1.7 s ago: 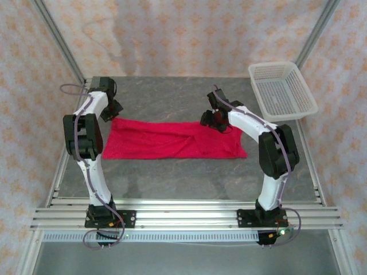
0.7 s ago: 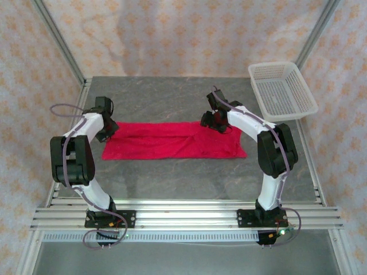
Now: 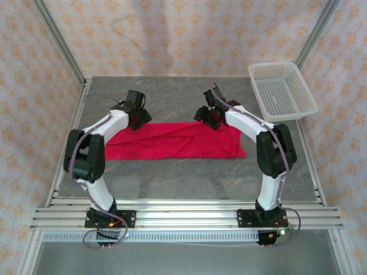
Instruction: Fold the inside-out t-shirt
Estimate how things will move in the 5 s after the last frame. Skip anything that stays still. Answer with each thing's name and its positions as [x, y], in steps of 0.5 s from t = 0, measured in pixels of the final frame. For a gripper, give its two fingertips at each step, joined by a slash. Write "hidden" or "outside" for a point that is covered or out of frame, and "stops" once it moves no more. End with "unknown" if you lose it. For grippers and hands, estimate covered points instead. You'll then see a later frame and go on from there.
red t-shirt: [174, 140] [171, 139] [167, 137] [170, 137] [173, 137] [176, 138] [165, 138] [154, 139] [151, 139] [151, 139] [165, 140]
robot's left gripper: [138, 124]/[146, 118] [119, 132]/[125, 126] [114, 127]/[122, 119] [115, 128]/[123, 121] [114, 138]/[122, 130] [126, 129]/[134, 123] [104, 129]/[110, 119] [100, 137]/[104, 128] [101, 139]/[105, 129] [112, 143]/[117, 134] [131, 141]/[137, 134]
robot's right gripper: [198, 119]/[208, 123] [208, 125]/[217, 130] [214, 120]/[228, 126] [221, 130]/[234, 133] [228, 132]/[229, 132] [238, 124]/[238, 124] [185, 110]/[185, 110] [145, 117]/[145, 117] [126, 130]/[138, 131] [166, 127]/[170, 128] [200, 140]/[202, 141]

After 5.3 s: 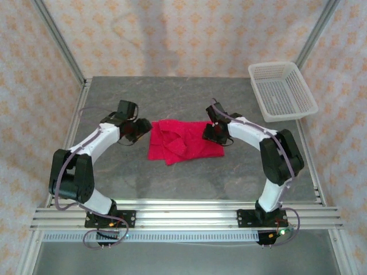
red t-shirt: [184, 141] [184, 141] [181, 142] [179, 142] [179, 142] [179, 142] [178, 142] [177, 144] [181, 144] [188, 144] [189, 147]
robot's left gripper: [141, 136]/[150, 129] [179, 148]/[188, 146] [164, 155]/[165, 155] [152, 145]/[162, 141] [157, 143]/[165, 139] [164, 136]/[164, 136] [155, 131]/[155, 131] [142, 144]/[154, 139] [171, 147]/[180, 143] [169, 129]/[178, 127] [156, 132]/[167, 130]
robot's right gripper: [206, 138]/[213, 140] [207, 127]/[218, 131] [202, 136]/[208, 140] [199, 134]/[206, 139] [199, 130]/[208, 136] [199, 130]/[208, 136] [200, 131]/[209, 136] [194, 123]/[203, 129] [188, 122]/[197, 128] [204, 152]/[213, 157] [194, 117]/[205, 120]

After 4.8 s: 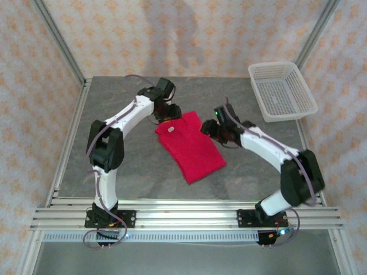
red t-shirt: [190, 146] [188, 149] [185, 152] [184, 154] [185, 153] [190, 151] stops
robot's left gripper: [169, 119]/[178, 117] [157, 144]/[167, 141] [166, 125]/[173, 123] [171, 124]/[177, 122] [175, 121]/[177, 120] [182, 112]/[187, 111] [169, 120]/[182, 117] [165, 142]/[177, 138] [165, 139]/[176, 134] [161, 122]/[170, 117] [167, 125]/[173, 121]
robot's right gripper: [204, 130]/[213, 135] [191, 123]/[199, 125] [202, 130]/[211, 133] [202, 132]/[211, 134] [205, 134]/[205, 134] [215, 133]/[216, 133] [212, 134]/[225, 139] [201, 129]/[211, 134] [201, 126]/[212, 129] [201, 117]/[213, 121] [200, 121]/[206, 124]

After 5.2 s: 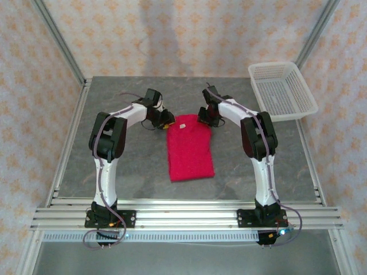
red t-shirt: [190, 148] [190, 121] [192, 79] [187, 118] [187, 125] [188, 120] stops
robot's left gripper: [170, 125]/[174, 122] [175, 113]/[175, 113] [171, 63]/[172, 63] [177, 136]/[177, 136] [175, 122]/[175, 122] [171, 110]/[171, 110] [171, 108]/[171, 108] [158, 103]/[166, 100] [175, 121]/[180, 117] [168, 119]/[173, 115] [172, 113]/[177, 110]
robot's right gripper: [200, 122]/[204, 123] [198, 116]/[198, 116] [199, 61]/[199, 61] [199, 136]/[199, 136] [200, 125]/[201, 125] [201, 109]/[202, 109] [197, 109]/[201, 110] [206, 101]/[213, 106] [194, 117]/[195, 120] [193, 115]/[195, 119] [193, 109]/[195, 112]

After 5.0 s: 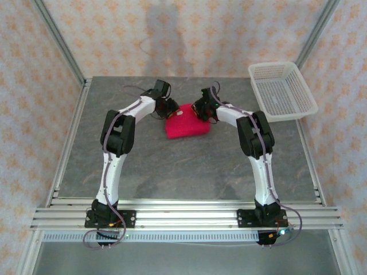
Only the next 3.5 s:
red t-shirt: [187, 121] [187, 121] [179, 120] [142, 115] [125, 111] stops
robot's left gripper: [172, 114]/[177, 110] [169, 103]/[176, 99] [186, 123]/[193, 120] [131, 115]/[140, 112] [121, 112]/[133, 106] [116, 104]/[138, 102] [110, 131]/[131, 132] [105, 132]/[125, 128]
robot's right gripper: [193, 109]/[195, 112] [195, 98]/[201, 106] [218, 116]/[224, 124] [216, 108]/[222, 116] [225, 109]/[237, 117] [251, 126]/[270, 131] [254, 124]/[273, 130] [253, 127]/[273, 134]

